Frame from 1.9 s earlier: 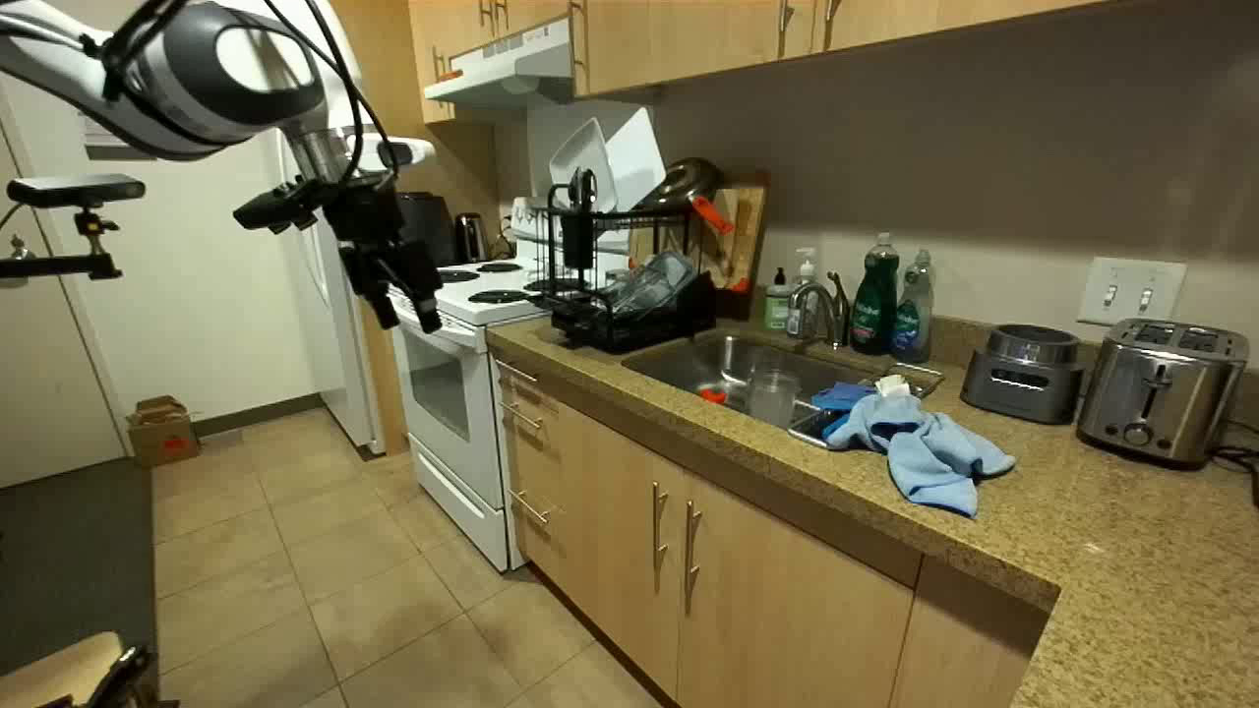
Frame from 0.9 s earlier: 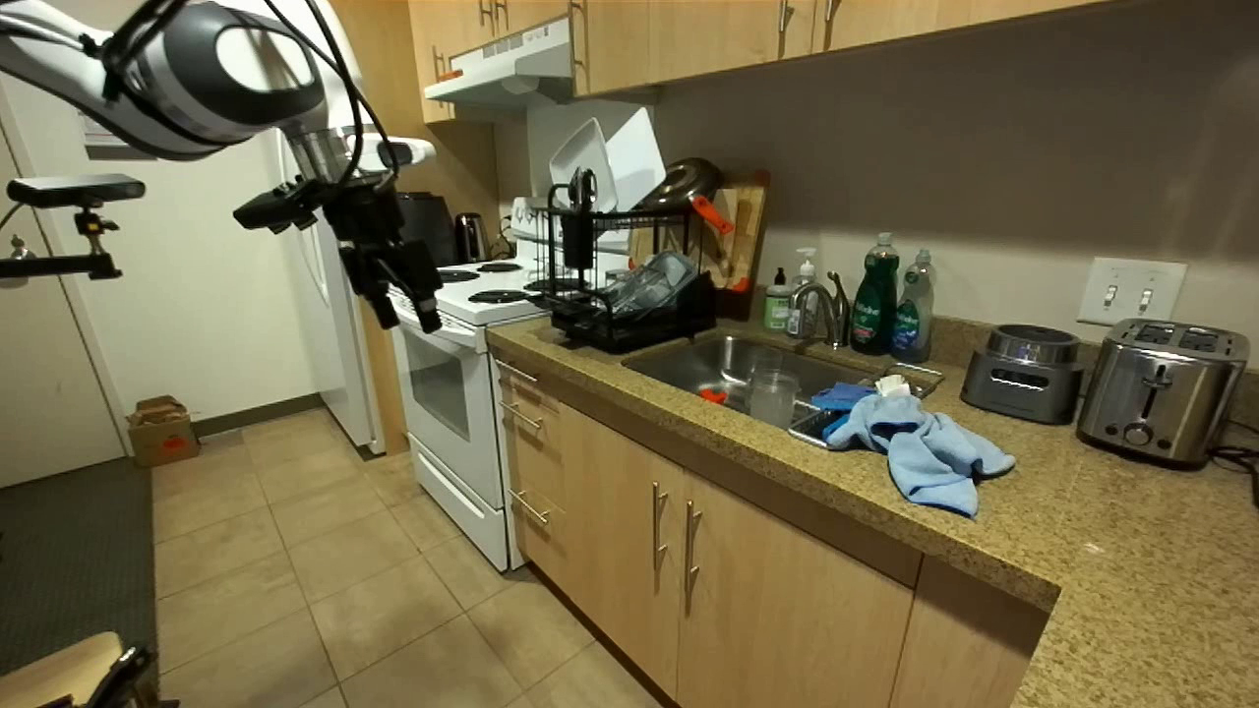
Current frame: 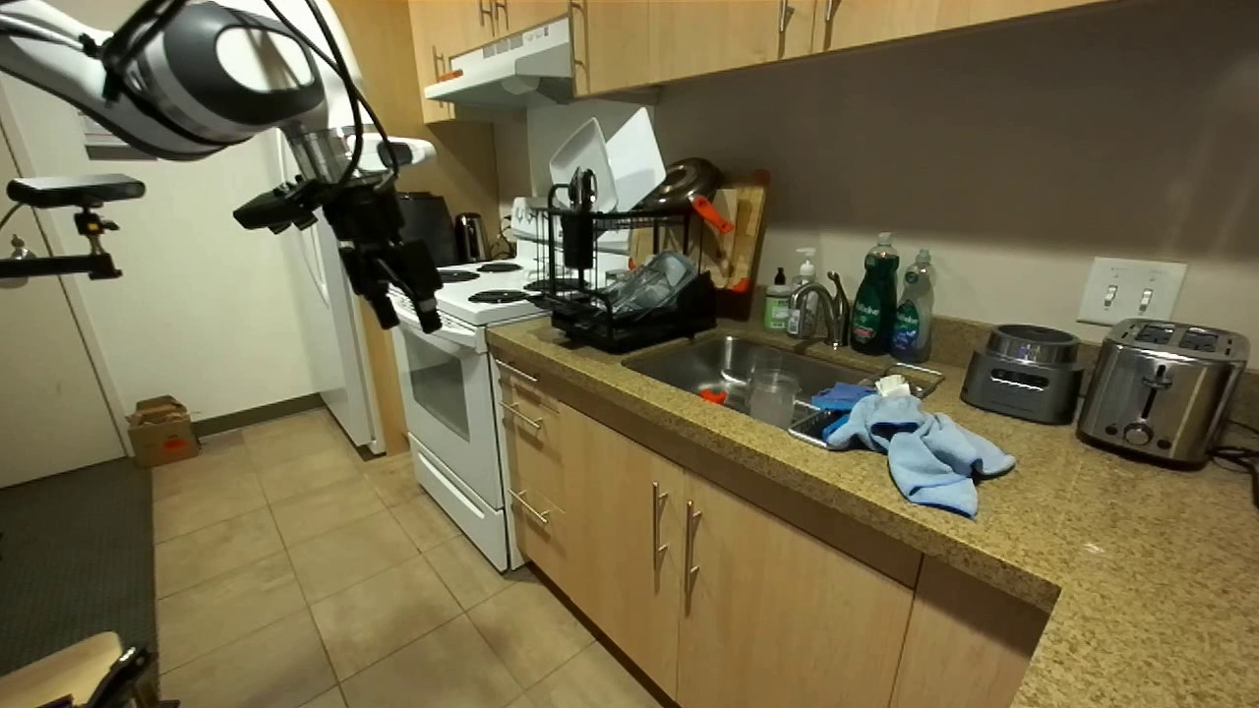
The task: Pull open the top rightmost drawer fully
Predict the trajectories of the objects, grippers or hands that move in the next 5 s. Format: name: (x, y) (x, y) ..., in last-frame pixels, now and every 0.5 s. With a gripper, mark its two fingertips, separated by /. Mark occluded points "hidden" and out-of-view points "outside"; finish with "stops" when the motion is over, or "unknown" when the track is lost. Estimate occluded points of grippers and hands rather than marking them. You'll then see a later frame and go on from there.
gripper: (432, 330)/(394, 327) (474, 342)/(441, 345) (530, 383)/(507, 400) (566, 469)/(548, 498) (634, 509)/(612, 559) (728, 463)/(701, 527) (777, 489)/(749, 548) (819, 492)/(792, 546) (822, 491)/(795, 544) (822, 490)/(795, 544) (775, 479)/(753, 532)

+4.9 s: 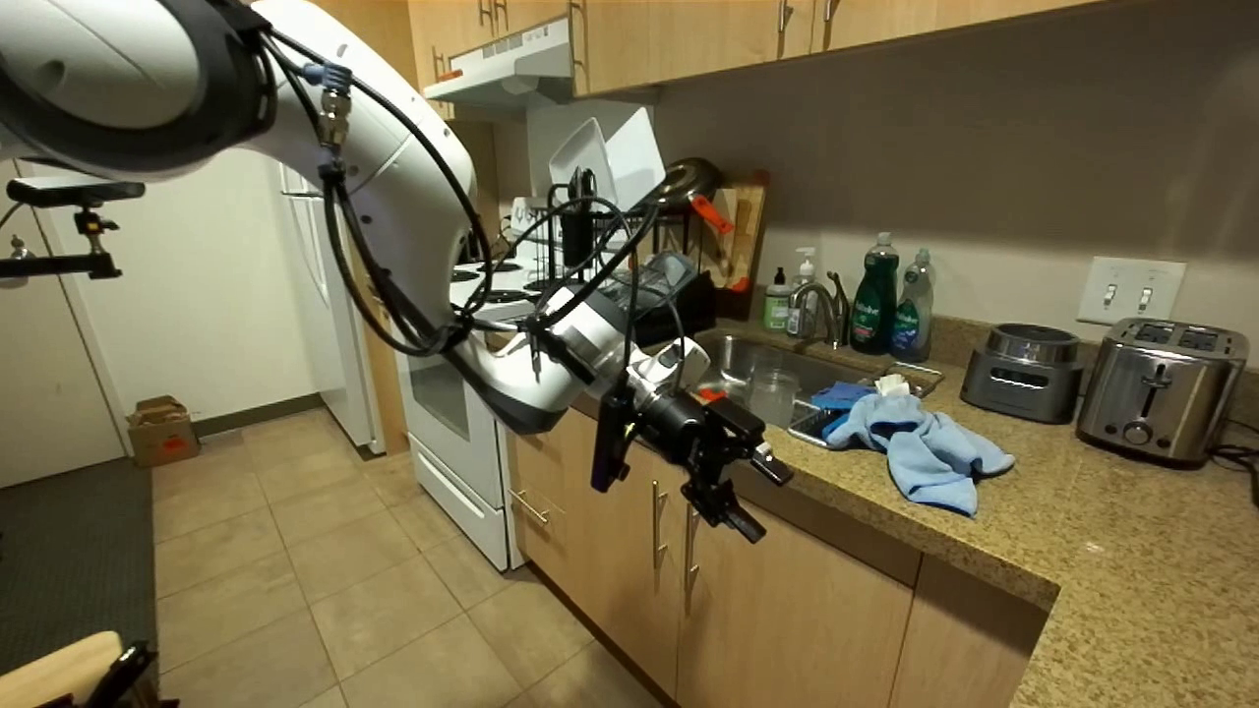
gripper: (786, 481)/(763, 534) (711, 492)/(696, 547) (701, 543)/(689, 601) (753, 578)/(737, 636) (809, 586)/(781, 639) (814, 609)/(784, 663) (835, 673)/outside outside outside stops

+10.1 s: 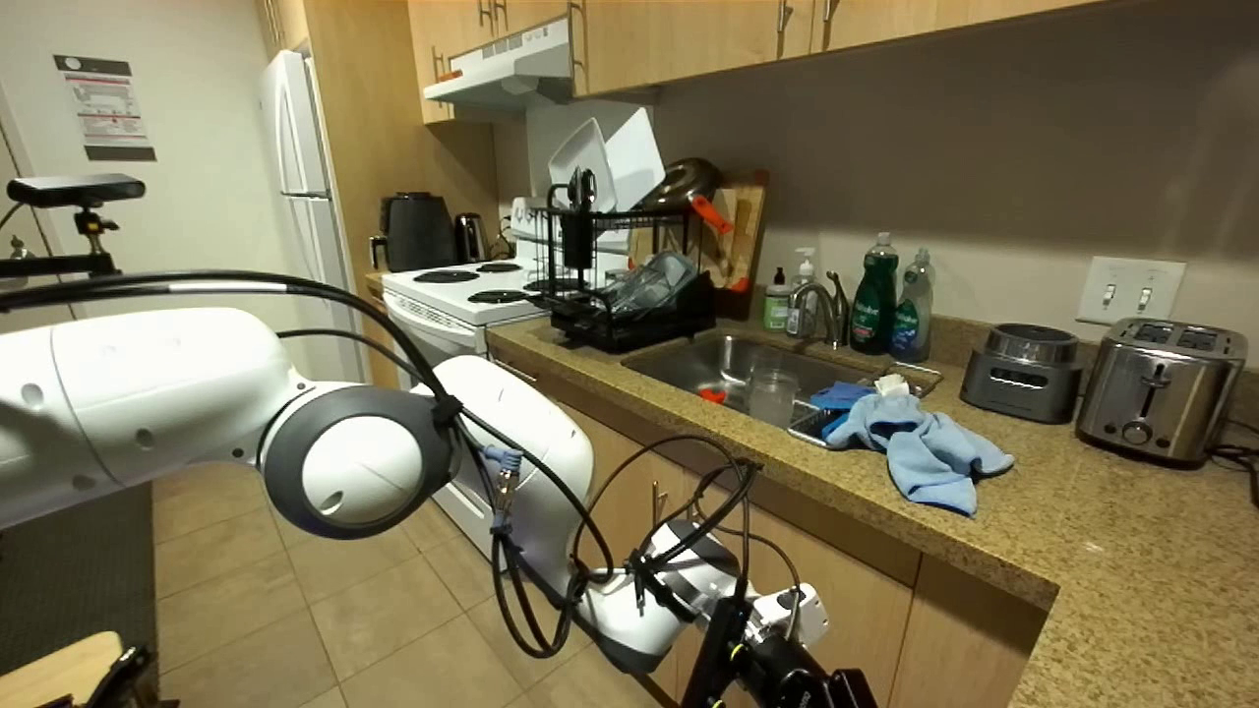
wooden cutlery drawer: hidden (944, 675) (912, 669) (865, 661) (834, 656) (814, 652) (806, 650) stops
gripper: outside outside (839, 658)/outside (833, 627)/(800, 687) (768, 602)/(746, 667) (711, 582)/(698, 647) (686, 553)/(670, 615) (660, 521)/(629, 572) (634, 509)/(588, 543) (601, 493)/(551, 511) (585, 462)/(532, 472)

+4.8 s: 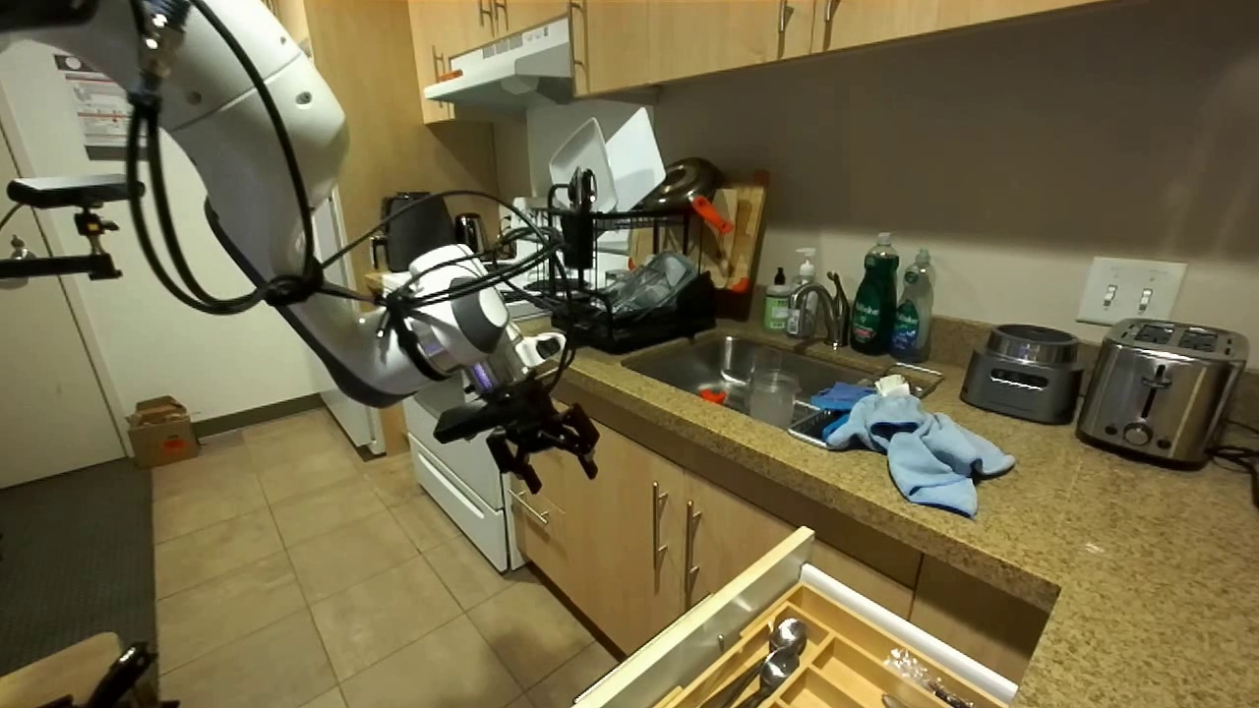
gripper: (591, 475)/(540, 489) (575, 435)/(521, 436) (585, 401)/(531, 392) (633, 401)/(581, 385) (704, 465)/(653, 441) (748, 492)/(695, 467) (766, 510)/(710, 488) (768, 509)/(711, 487) (767, 510)/(711, 488) (756, 541)/(702, 513) (753, 583)/(701, 547)

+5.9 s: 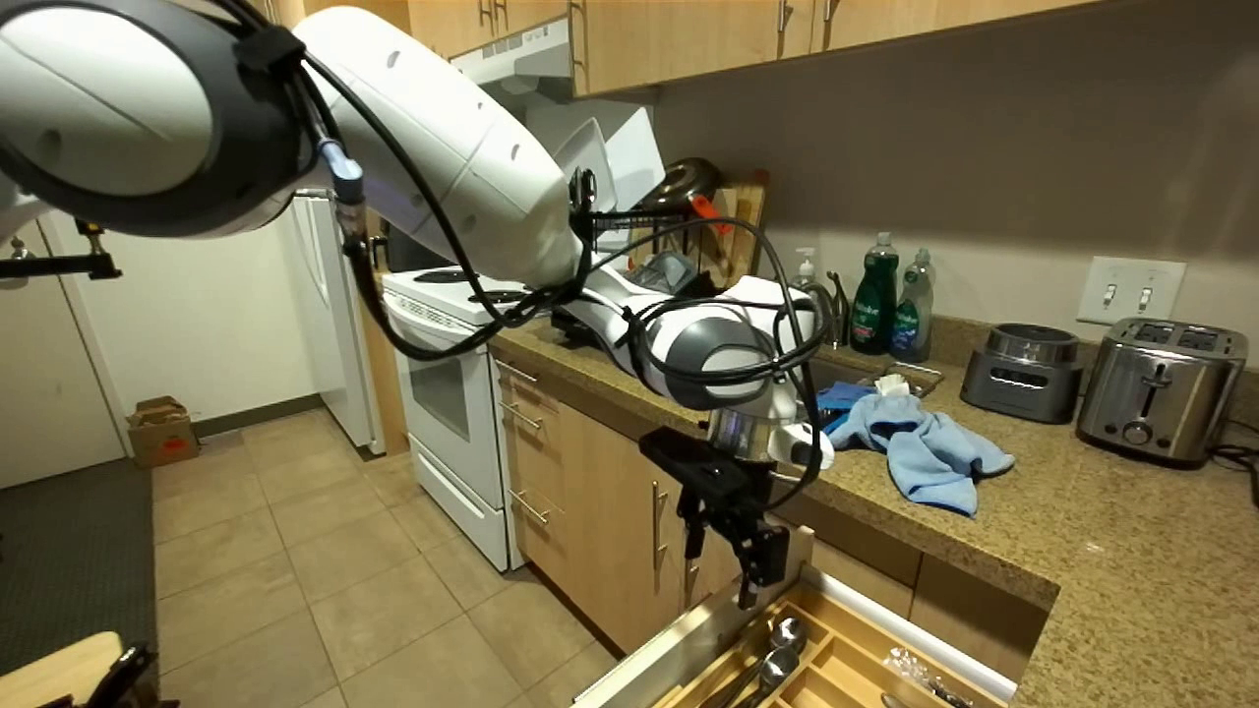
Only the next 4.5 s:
wooden cutlery drawer: (797, 649) (797, 649) (780, 647) (755, 645) (736, 642) stops
gripper: (743, 606)/(695, 562) (739, 614)/(690, 569) (729, 612)/(680, 568) (698, 588)/(652, 546) (676, 573)/(630, 533) (677, 573)/(629, 535) (712, 559)/(658, 532) (714, 518)/(658, 496) (674, 485)/(619, 465) (653, 492)/(596, 473)

